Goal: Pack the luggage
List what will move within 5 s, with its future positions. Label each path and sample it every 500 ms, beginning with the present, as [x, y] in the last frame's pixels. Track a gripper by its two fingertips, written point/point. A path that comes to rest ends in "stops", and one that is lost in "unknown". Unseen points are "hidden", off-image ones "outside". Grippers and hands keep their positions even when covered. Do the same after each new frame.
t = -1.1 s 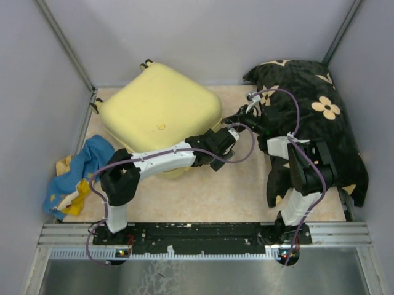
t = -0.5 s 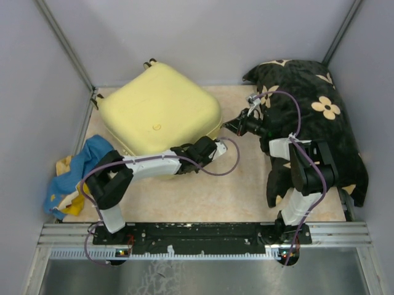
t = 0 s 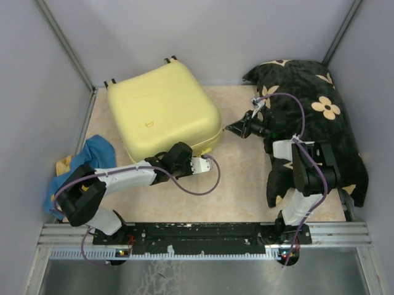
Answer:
pale yellow hard-shell suitcase: [164, 114] [165, 114] [163, 114] [163, 114] [163, 114] [163, 114] [167, 113] [181, 109] [194, 106] stops
robot's left gripper: [185, 167]/[186, 169] [185, 169]/[185, 171] [180, 167]/[180, 170] [179, 163]/[179, 183] [182, 118]/[190, 140] [101, 86]/[124, 91] [87, 108]/[105, 105] [117, 96]/[132, 97] [137, 87]/[152, 90] [130, 86]/[147, 89] [108, 88]/[127, 91]
robot's right gripper: [228, 126]/[228, 126] [225, 113]/[225, 113] [217, 109]/[217, 109] [229, 99]/[236, 96] [228, 100]/[240, 97] [225, 94]/[237, 89] [208, 94]/[220, 87] [220, 105]/[233, 100] [235, 103]/[251, 98] [239, 99]/[256, 95] [254, 81]/[272, 78]

